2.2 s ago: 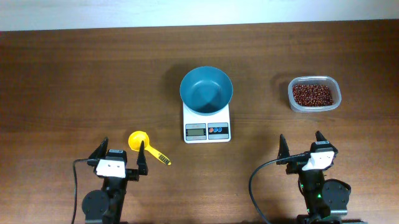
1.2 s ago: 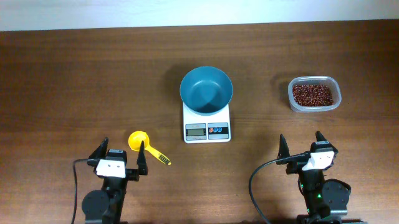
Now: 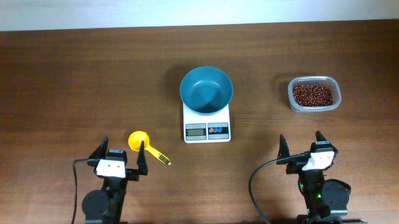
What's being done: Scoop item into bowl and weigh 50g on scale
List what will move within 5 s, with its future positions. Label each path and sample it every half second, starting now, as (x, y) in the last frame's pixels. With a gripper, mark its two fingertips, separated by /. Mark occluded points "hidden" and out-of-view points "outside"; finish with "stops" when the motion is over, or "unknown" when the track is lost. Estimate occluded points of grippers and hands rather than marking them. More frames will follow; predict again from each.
robot's left gripper: (108, 139)/(142, 142) (106, 140)/(140, 142) (102, 141)/(137, 141) (106, 140)/(140, 142) (113, 145)/(145, 149) (105, 148)/(140, 151) (98, 147)/(135, 147) (101, 150)/(138, 148) (92, 160)/(127, 147) (103, 161)/(133, 144) (112, 158)/(140, 143)

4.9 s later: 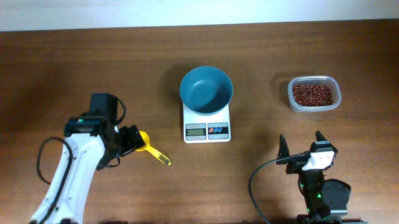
yellow measuring scoop: (147, 147) (147, 147) (147, 147) (145, 151) (146, 154) (150, 157) (153, 161) (155, 166) (156, 171) stops
robot's left gripper: (110, 160)/(139, 144) (118, 157)/(141, 145) (124, 157)/(141, 147) (130, 154)/(135, 150) (132, 151)/(133, 151) (130, 149)/(130, 149) (142, 157)/(143, 157) (145, 175)/(145, 175) (147, 179)/(147, 179) stops

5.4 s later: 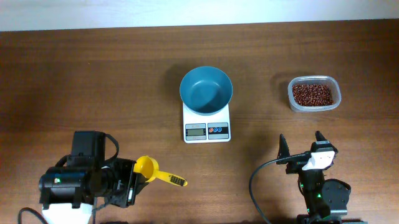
yellow measuring scoop: (156, 170) (156, 153) (157, 147) (159, 148) stops
robot's left gripper: (148, 181)/(148, 180) (150, 158)/(150, 157) (150, 156)/(150, 155) (150, 157)/(150, 156) (153, 157)/(153, 156) (153, 157)/(153, 156) (155, 157)/(155, 156) (155, 157)/(155, 156) (155, 157)/(155, 156) (155, 158)/(155, 158) (155, 160)/(155, 160)
robot's right gripper: (282, 134)/(315, 132) (257, 151)/(262, 150) (252, 160)/(256, 156) (250, 156)/(267, 163) (231, 155)/(251, 149) (185, 157)/(201, 151) (171, 152)/(187, 147) (169, 145)/(180, 143) (168, 146)/(175, 146) (168, 150)/(171, 150) (168, 151)/(170, 150)

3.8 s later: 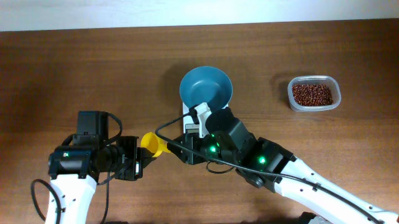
yellow measuring scoop: (161, 146) (160, 147) (160, 149) (160, 150) (160, 151) (160, 151) (160, 150) (161, 149) (176, 151) (218, 163) (269, 171)
robot's left gripper: (155, 157)/(155, 156) (155, 157)/(155, 156) (155, 160)/(155, 160) (155, 160)/(155, 160) (154, 161)/(154, 160) (154, 161)/(154, 160) (153, 161)/(153, 161) (153, 163)/(153, 162) (151, 164)/(154, 151) (140, 150)/(156, 131) (130, 173)/(157, 155)
robot's right gripper: (169, 144)/(177, 143) (167, 149)/(172, 149) (168, 150)/(171, 150) (168, 151)/(170, 151) (170, 153)/(171, 153) (169, 154)/(171, 153) (169, 153)/(171, 153) (170, 153)/(170, 153) (180, 149)/(180, 149) (230, 169)/(231, 169) (283, 187)/(283, 187)

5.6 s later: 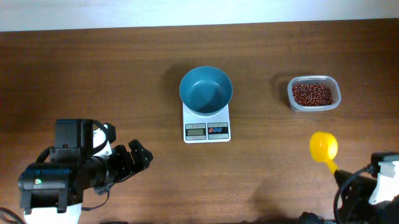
yellow measuring scoop: (328, 156) (326, 132) (329, 127) (324, 132) (319, 138) (316, 141) (314, 137) (313, 134) (312, 131) stops
robot's left gripper: (123, 173)/(151, 156) (123, 173)/(151, 156) (123, 163)/(151, 146) (128, 149)/(152, 138) (169, 140)/(181, 141) (196, 139)/(196, 139) (209, 135)/(209, 135) (214, 131)/(214, 131) stops
robot's right gripper: (334, 173)/(334, 173) (322, 144)/(323, 144) (338, 127)/(338, 127) (334, 129)/(334, 129) (326, 148)/(326, 148) (319, 147)/(319, 147) (316, 143)/(316, 143) (315, 140)/(315, 140) (315, 137)/(315, 137) stops

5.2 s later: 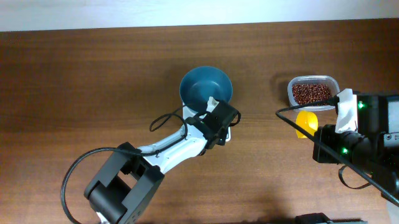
yellow measuring scoop: (312, 130) (312, 130) (312, 130) (312, 126) (306, 97) (312, 73) (319, 48) (319, 46) (318, 51) (318, 55) (317, 58)
robot's left gripper: (214, 128)/(214, 128) (213, 130)/(213, 130) (208, 140)/(208, 140) (180, 141)/(180, 141) (155, 124)/(155, 124) (173, 154)/(173, 154) (167, 144)/(183, 173) (144, 134)/(167, 162) (142, 139)/(163, 169) stops
robot's right gripper: (315, 135)/(315, 135) (315, 135)/(315, 135) (315, 135)/(315, 135) (314, 131)/(314, 131) (308, 102)/(308, 102) (320, 69)/(320, 69) (323, 51)/(323, 51) (322, 54)/(322, 54) (321, 59)/(322, 59) (321, 62)/(321, 62) (320, 65)/(320, 65)

